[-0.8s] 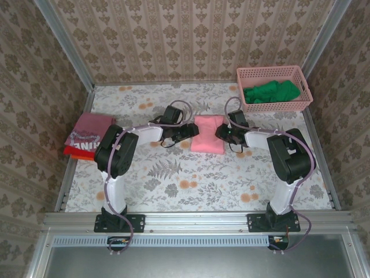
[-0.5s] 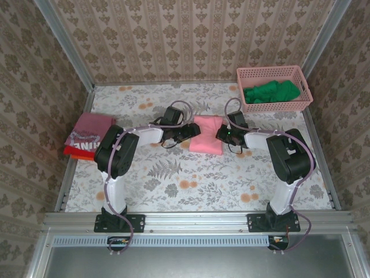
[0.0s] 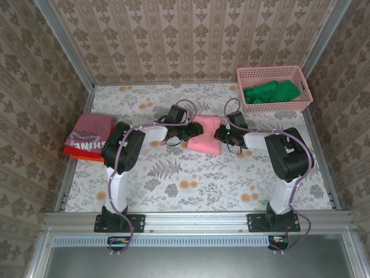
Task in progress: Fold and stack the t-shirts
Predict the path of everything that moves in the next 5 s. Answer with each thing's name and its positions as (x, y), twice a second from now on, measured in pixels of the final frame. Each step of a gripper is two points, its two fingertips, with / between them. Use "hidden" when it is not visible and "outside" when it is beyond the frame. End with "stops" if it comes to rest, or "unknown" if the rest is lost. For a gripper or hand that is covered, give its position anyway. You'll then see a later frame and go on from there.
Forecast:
folded pink t-shirt: (205, 135) (206, 134) (192, 137) (178, 141) (147, 139) (114, 136) (101, 128) (92, 125) (94, 131) stops
robot's left gripper: (197, 136)/(203, 133) (203, 134)/(204, 134) (193, 136)/(193, 136) (175, 140)/(176, 140) (141, 135)/(142, 135) (110, 133)/(111, 133) (96, 124)/(97, 124) (89, 121)/(90, 121) (89, 128)/(90, 128) (82, 130)/(90, 130) (72, 118)/(94, 119)
robot's right gripper: (216, 135)/(216, 135) (214, 134)/(215, 134) (206, 133)/(221, 134) (198, 134)/(213, 133) (169, 152)/(179, 139) (158, 159)/(160, 140) (159, 162)/(162, 144) (159, 162)/(162, 144) (160, 164)/(163, 146) stops

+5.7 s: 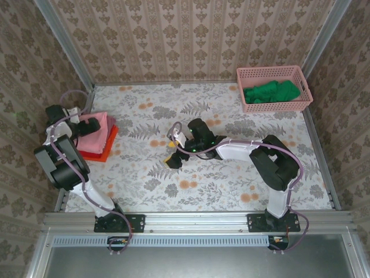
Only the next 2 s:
robot's left gripper: (80, 133)/(97, 126) (79, 132)/(95, 124) (91, 121)/(112, 117) (110, 139)/(130, 139) (114, 133)/(133, 133)
robot's right gripper: (164, 161)/(169, 146) (171, 154)/(178, 138) (211, 128)/(228, 120) (249, 130)/(270, 130) (250, 131)/(270, 132)

